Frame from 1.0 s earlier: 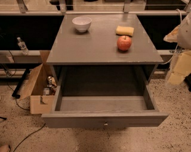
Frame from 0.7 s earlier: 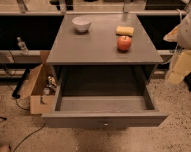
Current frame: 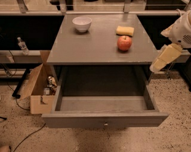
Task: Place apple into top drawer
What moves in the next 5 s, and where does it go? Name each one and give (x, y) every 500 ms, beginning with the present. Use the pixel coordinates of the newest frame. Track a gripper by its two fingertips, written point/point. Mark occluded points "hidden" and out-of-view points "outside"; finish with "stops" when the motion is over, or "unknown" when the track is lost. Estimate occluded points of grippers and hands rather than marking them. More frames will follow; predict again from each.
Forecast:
red apple: (124, 43) (124, 43) (124, 43) (124, 43) (124, 43) (124, 43) (124, 43) (124, 43) (124, 43) (120, 44) (123, 43)
robot gripper with yellow fingers: (152, 70)/(161, 33) (147, 65)/(160, 31) (141, 61)/(156, 31) (136, 58)/(152, 32) (131, 56)/(147, 32) (126, 54)/(143, 32) (122, 53)/(139, 32) (117, 52)/(133, 33) (113, 50)/(126, 34) (114, 49)/(118, 40) (118, 49)/(121, 38)

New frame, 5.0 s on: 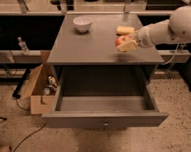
red apple: (123, 43) (132, 44) (134, 51) (134, 67) (130, 83) (127, 83) (123, 85) (117, 87) (110, 89) (103, 89) (101, 90)
robot gripper with yellow fingers: (118, 49)/(121, 38) (126, 52)/(129, 38) (128, 59)/(131, 45) (127, 75)/(130, 61) (122, 88)/(125, 77) (119, 88)/(123, 77) (115, 90)/(119, 79) (110, 91)/(113, 81) (103, 93)/(106, 83) (97, 93)/(100, 84) (94, 94)/(98, 85)

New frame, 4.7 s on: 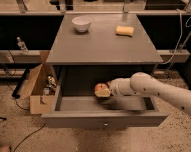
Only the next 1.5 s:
robot gripper with yellow fingers: (95, 94)/(98, 85) (94, 94)/(98, 85) (97, 95)/(107, 82) (101, 96)/(118, 79)

